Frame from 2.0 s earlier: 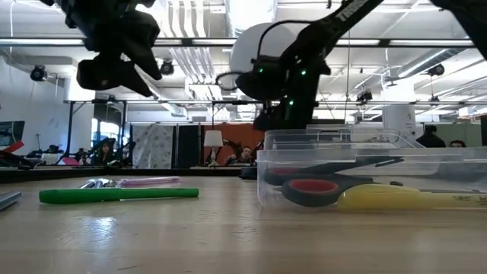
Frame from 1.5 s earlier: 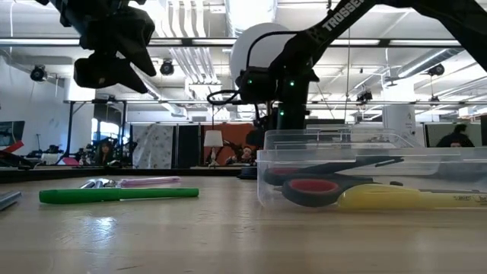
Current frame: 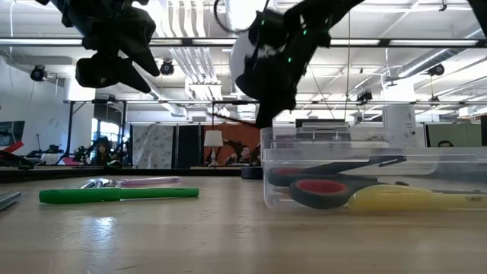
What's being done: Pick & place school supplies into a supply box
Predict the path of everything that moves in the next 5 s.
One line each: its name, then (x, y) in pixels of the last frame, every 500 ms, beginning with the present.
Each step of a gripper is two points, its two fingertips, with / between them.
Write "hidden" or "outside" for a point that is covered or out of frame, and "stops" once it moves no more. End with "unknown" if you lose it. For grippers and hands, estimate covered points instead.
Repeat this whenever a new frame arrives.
black pen with white logo: (245, 123) (299, 65) (389, 125) (411, 185) stops
pink pen: (145, 182) (145, 182) (145, 182) (145, 182) (145, 182) (145, 182) (155, 181) (236, 82) (309, 60) (348, 82) (379, 107)
robot's left gripper: (151, 84)/(159, 70) (152, 88)/(159, 74) (143, 110)/(149, 100) (135, 126)/(142, 121) (142, 164)/(152, 164) (144, 188)/(154, 189) (155, 182)/(157, 182) (242, 73)/(243, 72) (315, 48)/(315, 47) (339, 82)/(339, 81) (378, 90)/(379, 89)
robot's right gripper: (258, 128)/(258, 128) (329, 74)/(329, 75) (439, 128)/(438, 129) (442, 141)/(429, 153) (449, 104)/(432, 117) (449, 96)/(442, 109) (437, 98)/(430, 105) (423, 82)/(421, 87) (415, 72)/(416, 79) (449, 63)/(444, 76) (441, 63)/(435, 73)

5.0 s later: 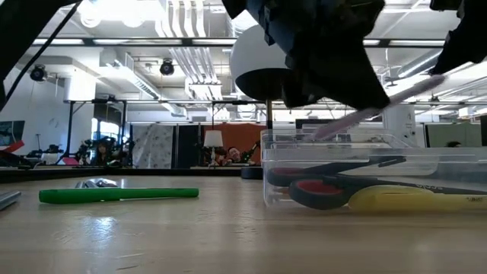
pink pen: (379, 107) (394, 162) (402, 179) stops
dark grey pen with white logo: (5, 202) (5, 202) (5, 202) (5, 202) (5, 202) (5, 202) (5, 202) (5, 202) (6, 201) (16, 172) (110, 114)
robot's left gripper: (378, 90)/(379, 89) (383, 122)/(389, 116) (355, 93)/(378, 70) (223, 115)/(247, 106) (122, 123)/(144, 117) (47, 150)/(86, 148) (48, 132)/(91, 125) outside/(49, 188) outside outside (102, 74)/(104, 74)
robot's right gripper: (441, 63)/(435, 73) (435, 68)/(431, 77) (433, 73)/(429, 82) (430, 109)/(434, 118) (439, 125)/(442, 132) (435, 124)/(443, 133) (429, 121)/(436, 130) (429, 121)/(436, 130) (429, 121)/(436, 130) (430, 122)/(436, 130) (432, 125)/(438, 132)

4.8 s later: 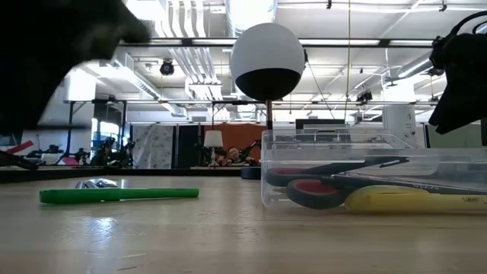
dark grey pen with white logo: (27, 128) (235, 93) (360, 131) (395, 174) (400, 180) stops
green pen: (119, 195) (119, 195) (119, 195) (119, 195) (119, 195) (119, 195) (119, 195) (184, 172) (292, 134) (388, 127) (413, 174)
robot's left gripper: (20, 120)/(22, 120) (264, 49)/(265, 47) (378, 95)/(379, 94) (359, 100)/(371, 88) (219, 104)/(225, 98) (166, 141)/(172, 133) (148, 181)/(152, 178) (137, 216)/(137, 217) (255, 86)/(255, 85) (414, 87)/(417, 85) (314, 75)/(333, 60)
robot's right gripper: (431, 124)/(438, 131) (434, 121)/(435, 126) (434, 110)/(434, 115) (440, 115)/(440, 119) (440, 117)/(440, 121) (440, 120)/(441, 123) (441, 123)/(442, 127) (443, 128)/(444, 131) stops

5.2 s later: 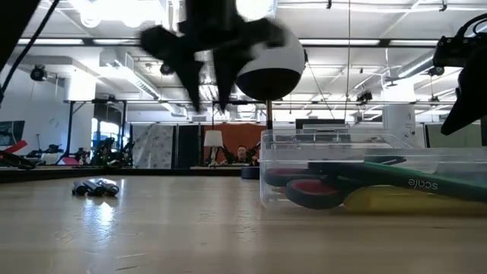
clear plastic supply box: (375, 172) (375, 172) (375, 172) (375, 172) (375, 172) (375, 172) (375, 172) (375, 172) (359, 173) stops
black pen with white logo: (406, 185) (406, 185) (406, 185) (406, 185) (406, 185) (406, 185) (406, 185) (406, 185) (382, 185) (382, 185) hidden
dark grey pen with white logo: (400, 180) (400, 180) (400, 180) (400, 180) (400, 180) (400, 180) (400, 180) (400, 180) (390, 177) stops
slim black pen: (80, 188) (80, 188) (80, 188) (78, 189) (73, 189) (58, 187) (197, 90) (349, 114) (369, 169) (369, 170) hidden
red and grey scissors: (368, 192) (368, 192) (368, 192) (368, 192) (368, 192) (368, 192) (368, 192) (368, 192) (341, 193) stops
red and grey scissors: (336, 170) (336, 170) (336, 170) (336, 170) (336, 170) (336, 170) (336, 170) (336, 170) (315, 174) stops
yellow highlighter: (420, 200) (420, 200) (420, 200) (420, 200) (420, 200) (420, 200) (420, 200) (420, 200) (400, 201) stops
robot's left gripper: (205, 99)/(226, 98) (75, 149)/(100, 148) (53, 175)/(79, 175) (67, 171)/(91, 169) (59, 189)/(80, 188) (61, 192)/(63, 192) (179, 92)/(180, 92) (372, 75)/(373, 74) (329, 117)/(335, 112) (201, 101)/(213, 91) (159, 117)/(167, 107)
robot's right gripper: (444, 131)/(444, 133) (440, 130)/(442, 132) (440, 130)/(442, 133) (440, 130)/(442, 133) (441, 131)/(442, 133) (441, 131)/(443, 133) (442, 131)/(442, 133) (442, 131)/(442, 133) (449, 134)/(448, 136) outside outside

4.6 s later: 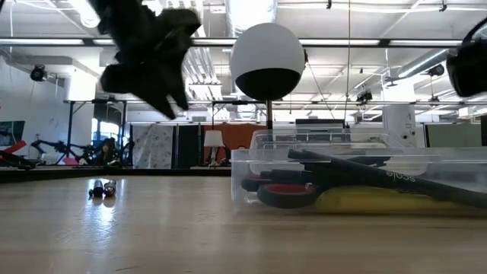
black capped pen: (97, 188) (97, 188) (97, 188) (97, 188) (97, 188) (93, 188) (119, 178) (192, 152) (264, 126) (312, 136) (320, 174)
silver and black pen: (110, 187) (110, 187) (110, 187) (110, 187) (110, 187) (110, 187) (113, 187) (120, 187) (127, 187) (132, 186) (132, 186)
red and grey scissors: (341, 193) (345, 193) (349, 193) (352, 193) stops
robot's left gripper: (179, 108)/(191, 100) (160, 118)/(167, 109) (153, 124)/(160, 116) (138, 131)/(144, 125) (112, 143)/(93, 142) (101, 170)/(76, 172) (100, 183)/(75, 186) (87, 185)/(84, 185) (244, 36)/(243, 35) (345, 116)/(350, 107) (228, 91)/(214, 81)
robot's right gripper: outside outside outside (469, 171)/outside outside outside outside outside outside outside outside

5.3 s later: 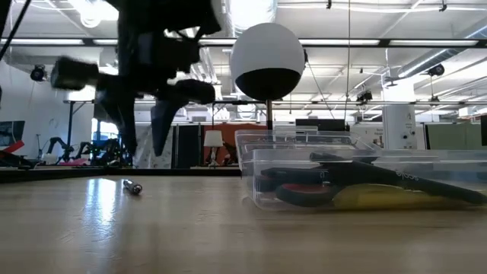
clear plastic supply box: (364, 171) (364, 171) (364, 171) (364, 171) (364, 171) (364, 171) (364, 171) (367, 162) (371, 152) (370, 164) (370, 174)
dark grey pen with white logo: (398, 178) (398, 178) (398, 178) (398, 178) (398, 178) (398, 178) (398, 178) (420, 176) (449, 174) stops
black capped pen: (320, 174) (320, 174) (320, 174) (320, 174) (320, 174) (321, 174) (322, 174) (344, 172) (373, 170) stops
silver and black pen: (132, 186) (132, 186) (154, 163) (274, 87) (343, 167) (345, 167) (346, 167) (363, 168) (384, 168) stops
red and grey scissors: (354, 193) (354, 193) (354, 193) (354, 193) (354, 193) (354, 193) (354, 193) (379, 194) (412, 196) stops
red and grey scissors: (315, 174) (315, 174) (315, 174) (315, 174) (315, 174) (315, 174) (315, 174) (328, 176) (346, 178) stops
yellow highlighter: (408, 197) (408, 197) (408, 197) (408, 197) (408, 197) (408, 197) (408, 197) (430, 198) (459, 200) stops
robot's left gripper: (158, 144)/(138, 143) (151, 179)/(133, 183) (125, 187)/(123, 188) (282, 47)/(282, 46) (303, 105)/(311, 92) (236, 123)/(245, 119) (240, 160)/(241, 159) (269, 134)/(269, 134) (319, 41)/(319, 40) (279, 90)/(280, 90) (245, 162)/(245, 162)
robot's right gripper: outside outside outside outside outside outside outside (484, 206)/outside (483, 208)/outside (484, 210)/outside (485, 211)/outside

